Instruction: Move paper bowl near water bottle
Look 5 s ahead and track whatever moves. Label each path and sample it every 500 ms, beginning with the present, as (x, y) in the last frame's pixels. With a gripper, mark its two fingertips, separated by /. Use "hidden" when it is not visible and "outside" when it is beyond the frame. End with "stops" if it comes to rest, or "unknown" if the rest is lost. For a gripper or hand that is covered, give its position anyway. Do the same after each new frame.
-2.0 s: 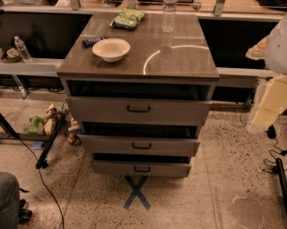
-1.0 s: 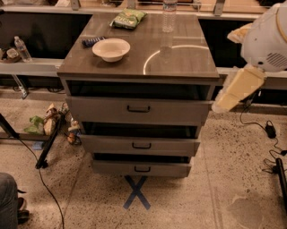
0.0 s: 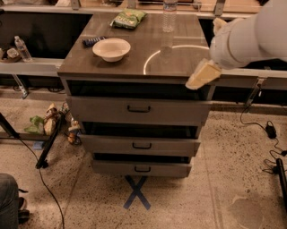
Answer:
robot gripper with yellow fingers: (215, 20)/(188, 86) (212, 0)/(178, 62) (210, 0)/(176, 57) (200, 1)/(171, 59) (178, 5)/(159, 64) (157, 9)/(147, 68) (143, 11)/(142, 67) (138, 11)/(139, 66) (135, 11)/(137, 66) (125, 9)/(130, 64) (118, 18)/(123, 57)

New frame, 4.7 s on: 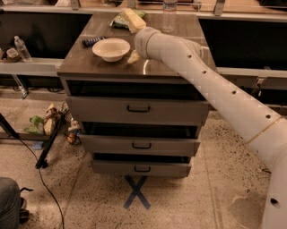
white paper bowl: (111, 50) (109, 48) (107, 48) (106, 49) (104, 48) (102, 45) (109, 40) (126, 34) (153, 26) (157, 26) (161, 28)
robot gripper with yellow fingers: (123, 9)/(128, 62) (116, 22)/(120, 54) (111, 27)/(117, 57) (108, 30)/(115, 61) (104, 41)/(110, 56) (106, 45)/(108, 52) (114, 43)/(115, 48) (129, 37)/(130, 43) (155, 30)/(155, 36) (157, 30)/(157, 36) (161, 31)/(161, 37)

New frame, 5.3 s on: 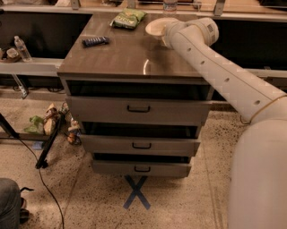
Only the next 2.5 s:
white paper bowl: (163, 29) (164, 30) (165, 32) (165, 33) stops
robot gripper with yellow fingers: (163, 31)/(163, 38) (164, 32)/(164, 39) (165, 34)/(165, 40) (167, 28)/(166, 44) (172, 10)/(172, 53) (199, 3)/(196, 48)

